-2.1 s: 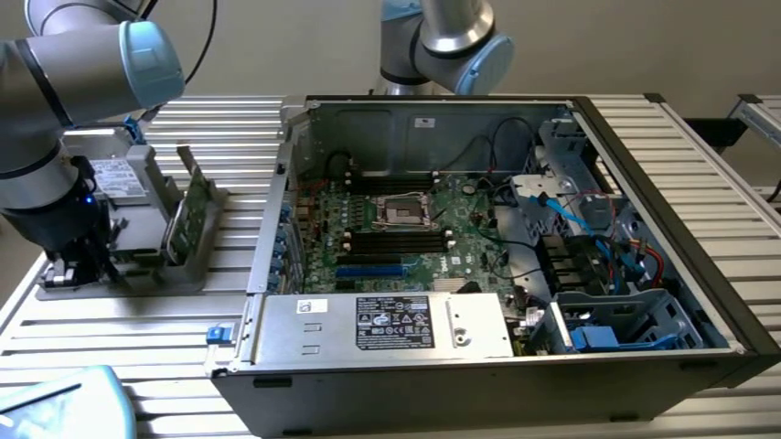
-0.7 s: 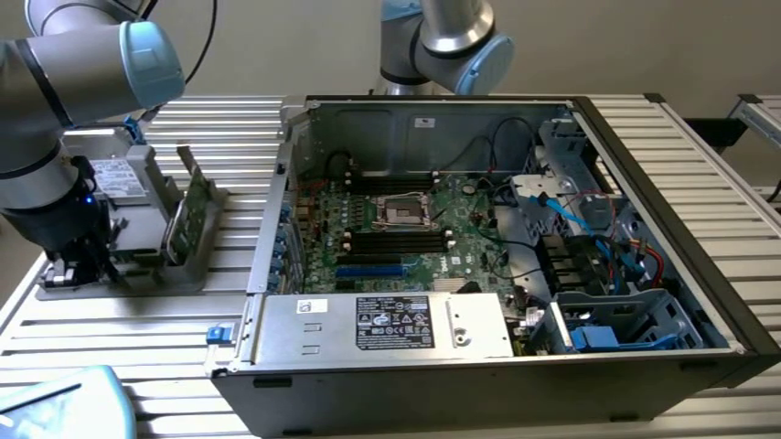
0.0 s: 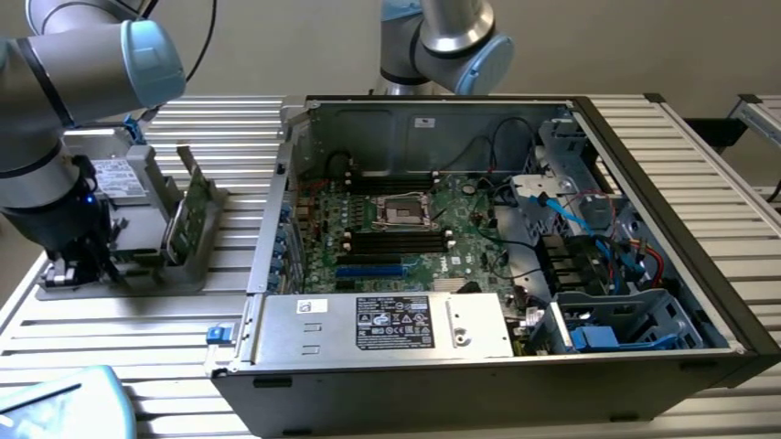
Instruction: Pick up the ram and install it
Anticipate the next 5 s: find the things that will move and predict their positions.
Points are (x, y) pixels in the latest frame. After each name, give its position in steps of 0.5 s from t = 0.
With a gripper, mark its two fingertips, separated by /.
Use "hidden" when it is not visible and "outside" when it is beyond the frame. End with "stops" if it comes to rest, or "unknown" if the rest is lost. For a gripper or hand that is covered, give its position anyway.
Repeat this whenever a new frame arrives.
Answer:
green RAM stick: (101, 279) (100, 276) (97, 273) (93, 268) (88, 262) (82, 254) (81, 246) (84, 235) (90, 222) (99, 209) (109, 195)
gripper: (107, 276)/(107, 279) (106, 275)/(105, 277) (104, 273)/(103, 275) (101, 269)/(100, 272) (94, 261)/(93, 264) (88, 253)/(87, 256) (91, 248)/(91, 251) (94, 234)/(93, 236) (103, 221)/(103, 224) (113, 208)/(112, 210) (124, 194)/(123, 197)

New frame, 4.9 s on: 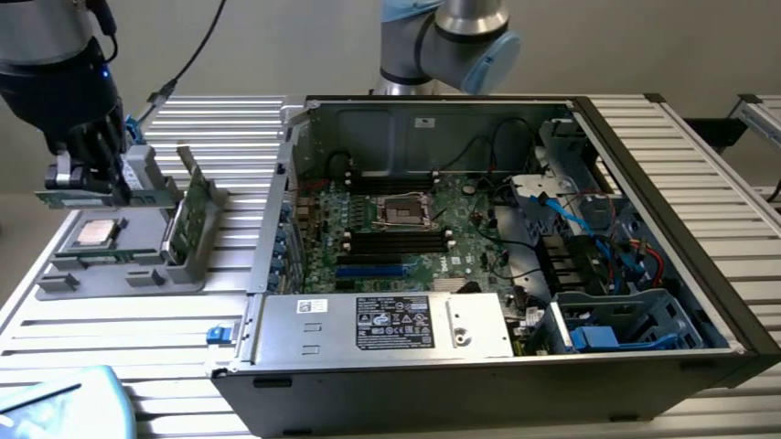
green RAM stick: (107, 198) (118, 184) (128, 171) (141, 160) (159, 151) (177, 143) (195, 135) (213, 128) (231, 121) (254, 116) (278, 112)
gripper: (122, 197)/(121, 199) (133, 183)/(132, 186) (145, 169)/(145, 172) (162, 158)/(161, 161) (179, 149)/(178, 152) (196, 141)/(196, 143) (215, 133)/(214, 135) (233, 125)/(233, 128) (252, 119)/(252, 121) (274, 113)/(274, 116) (298, 110)/(298, 113)

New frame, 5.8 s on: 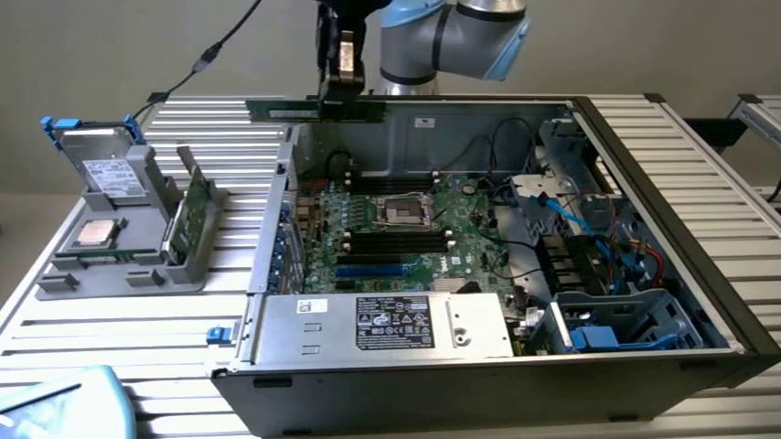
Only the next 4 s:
green RAM stick: (316, 111) (337, 116) (356, 121) (373, 126) (390, 132) (403, 138) (411, 145) (411, 152) (412, 157)
gripper: (334, 110)/(334, 113) (355, 114)/(356, 117) (372, 120)/(373, 123) (388, 125)/(389, 128) (407, 130)/(407, 133) (419, 137)/(420, 140) (424, 144)/(425, 147) (424, 151)/(424, 154) (424, 156)/(425, 159)

